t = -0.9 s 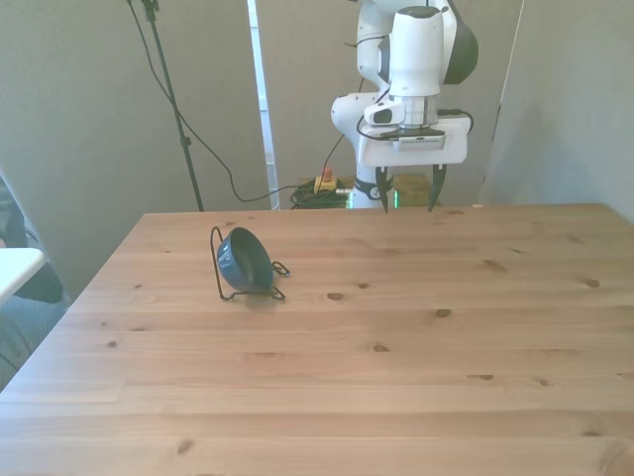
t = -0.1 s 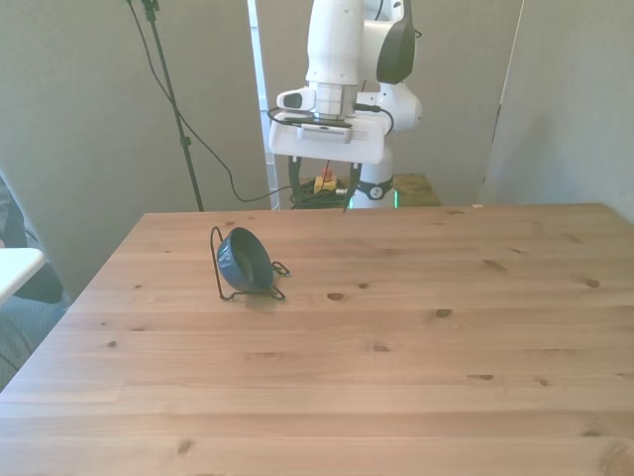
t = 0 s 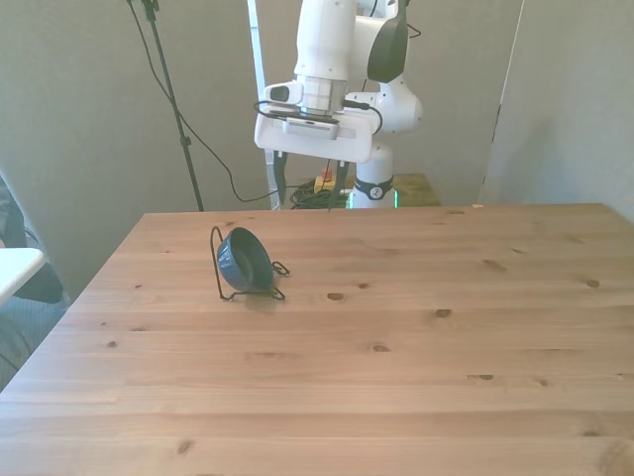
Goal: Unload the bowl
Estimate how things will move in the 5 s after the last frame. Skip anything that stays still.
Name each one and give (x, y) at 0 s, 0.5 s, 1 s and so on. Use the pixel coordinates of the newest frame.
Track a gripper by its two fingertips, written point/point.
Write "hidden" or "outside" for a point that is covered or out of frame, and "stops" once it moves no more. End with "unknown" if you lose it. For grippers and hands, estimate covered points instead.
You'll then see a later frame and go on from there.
gripper: (292, 203)/(334, 208) (234, 201)/(274, 216) (221, 226)/(264, 244) (232, 228)/(274, 249) (235, 231)/(276, 252) (227, 229)/(266, 250) (222, 230)/(260, 252) (222, 235)/(250, 251) (228, 237)/(241, 245) (233, 235)/(233, 235) (240, 234)/(240, 234)

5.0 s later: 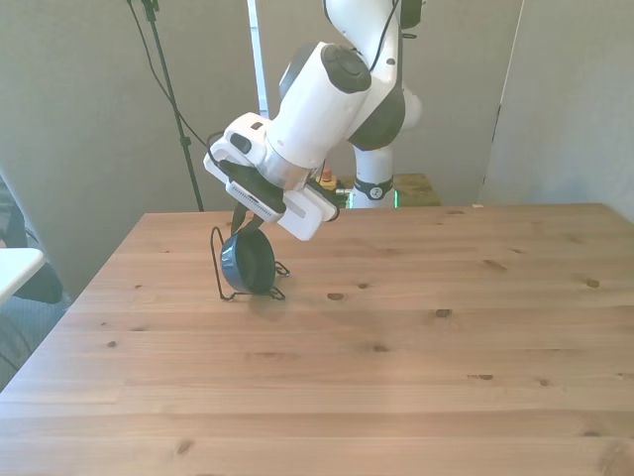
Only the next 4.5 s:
blue bowl: (249, 262) (265, 258) (271, 264) (274, 296) (310, 324) (332, 329) (349, 333) (338, 339) (332, 342) (332, 342)
gripper: (240, 234)/(240, 234) (246, 238)/(246, 238) (251, 228)/(251, 228) (244, 260)/(244, 260) (284, 289)/(284, 289) (328, 303)/(328, 303) (310, 311)/(310, 311) (292, 333)/(292, 333) (291, 334)/(300, 334) (299, 300)/(330, 299)

